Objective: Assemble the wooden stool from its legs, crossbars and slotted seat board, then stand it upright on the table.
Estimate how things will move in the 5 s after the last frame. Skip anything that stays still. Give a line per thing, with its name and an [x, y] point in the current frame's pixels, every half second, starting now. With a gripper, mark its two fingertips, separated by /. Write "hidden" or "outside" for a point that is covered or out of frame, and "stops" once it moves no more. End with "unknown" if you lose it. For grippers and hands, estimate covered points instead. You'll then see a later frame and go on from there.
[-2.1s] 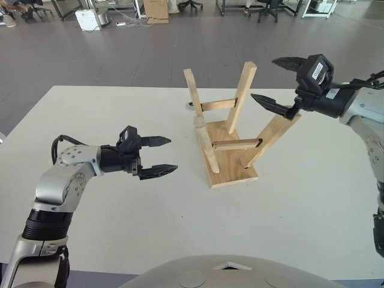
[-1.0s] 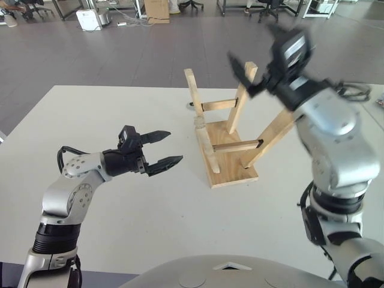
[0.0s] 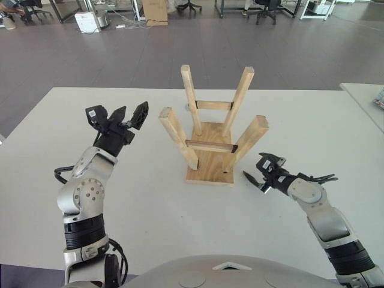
wooden stool: [212, 130] [213, 129] [213, 128] [214, 127] [218, 126] [225, 124] [224, 124] [222, 124] [228, 125] [228, 127] [227, 128]
left gripper: [125, 106]/[147, 101] [152, 92]/[174, 89] [178, 78]/[201, 76] [183, 66]/[209, 65] [185, 81]/[209, 84] [156, 67]/[188, 67] [108, 68]/[145, 65] [147, 99]/[180, 104] [162, 109]/[192, 118] [166, 116]/[193, 129] [129, 78]/[161, 94]
right gripper: [260, 154]/[243, 171] [255, 120]/[236, 131] [250, 86]/[229, 92] [253, 54]/[234, 51] [250, 75]/[231, 73] [287, 71]/[262, 66] [323, 82]/[293, 77] [314, 90]/[280, 90] [315, 97]/[281, 98] [303, 106]/[271, 109] [325, 61]/[289, 64]

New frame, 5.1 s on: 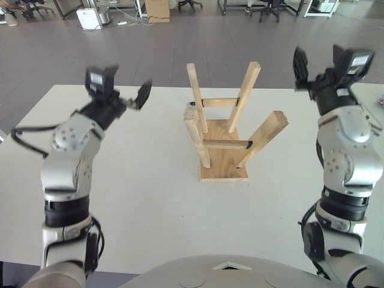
wooden stool: [227, 128] [226, 128] [222, 128] [223, 127] [224, 127] [223, 127] [214, 126] [203, 127] [199, 133] [195, 139] [192, 144]
left gripper: [118, 65]/[151, 80] [192, 76]/[220, 76] [190, 85]/[217, 84] outside outside outside [105, 96]/[124, 85] [120, 132]/[141, 130] [123, 145]/[145, 148] [126, 158]/[148, 165] [131, 170]/[150, 178]
right gripper: [335, 44]/[298, 47] [288, 65]/[261, 61] [277, 68]/[250, 65] [309, 65]/[286, 59] [340, 63]/[321, 52] [317, 100]/[301, 100] [263, 149]/[245, 165] [271, 135]/[251, 146] [261, 135]/[243, 148] [251, 136]/[234, 150] [245, 142]/[231, 155]

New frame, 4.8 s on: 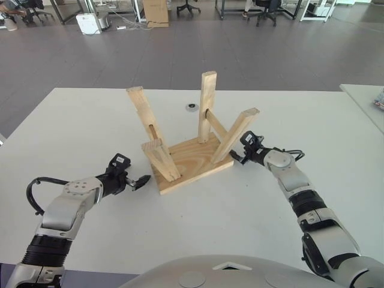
wooden stool: [192, 142] [192, 146] [193, 149] [196, 147] [200, 142] [203, 140] [204, 148] [205, 153] [205, 140] [207, 109] [208, 78]
left gripper: [128, 166]/[151, 176] [135, 174]/[149, 181] [142, 183]/[148, 187] [145, 179]/[148, 182] [145, 167]/[148, 171] [145, 161]/[147, 165] [144, 176]/[147, 185] [149, 181]/[153, 196] [160, 154]/[165, 171] [164, 104]/[168, 110] [167, 53]/[171, 49]
right gripper: [245, 136]/[229, 151] [245, 152]/[234, 161] [244, 167]/[240, 171] [246, 173]/[244, 175] [249, 171]/[247, 174] [253, 171]/[250, 176] [258, 178]/[256, 188] [260, 174]/[252, 189] [256, 144]/[241, 159] [253, 100]/[244, 105] [250, 56]/[247, 52]

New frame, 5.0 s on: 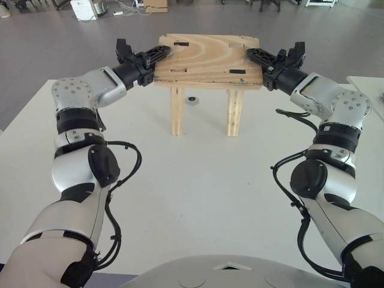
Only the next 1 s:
left gripper: [167, 53]/[171, 49] [140, 55]/[149, 51] [113, 57]/[127, 53]
right gripper: [250, 56]/[247, 52] [273, 37]/[277, 26] [295, 19]/[307, 0]

